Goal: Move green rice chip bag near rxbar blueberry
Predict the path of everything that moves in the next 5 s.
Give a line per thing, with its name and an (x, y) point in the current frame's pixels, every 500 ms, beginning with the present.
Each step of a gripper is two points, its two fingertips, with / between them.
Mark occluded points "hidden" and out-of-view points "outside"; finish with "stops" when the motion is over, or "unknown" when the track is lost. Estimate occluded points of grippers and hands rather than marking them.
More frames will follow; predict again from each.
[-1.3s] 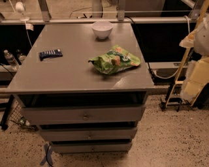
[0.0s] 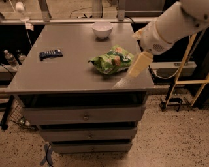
green rice chip bag: (115, 61) (115, 61) (115, 61) (115, 61) (115, 59) (110, 52) (107, 42) (90, 36) (75, 34) (65, 35) (63, 39)
robot gripper: (130, 76)/(132, 36) (113, 75)/(119, 35) (106, 76)/(110, 39) (105, 72)/(107, 50) (105, 68)/(107, 52) (102, 58)/(104, 42) (101, 48)/(102, 31) (85, 42)/(85, 25) (72, 39)/(70, 23) (64, 39)/(60, 24) (62, 43)/(58, 28)

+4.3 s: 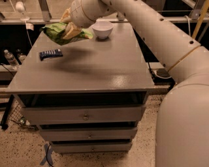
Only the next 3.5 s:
green rice chip bag: (66, 34) (64, 38) (64, 43) (65, 47) (64, 48) (64, 47) stops
robot gripper: (64, 38)/(60, 23) (63, 42)/(59, 27) (63, 47)/(59, 33) (63, 51)/(59, 37) (62, 51)/(58, 38) (65, 55)/(58, 34) (68, 60)/(58, 29) (70, 63)/(58, 26)

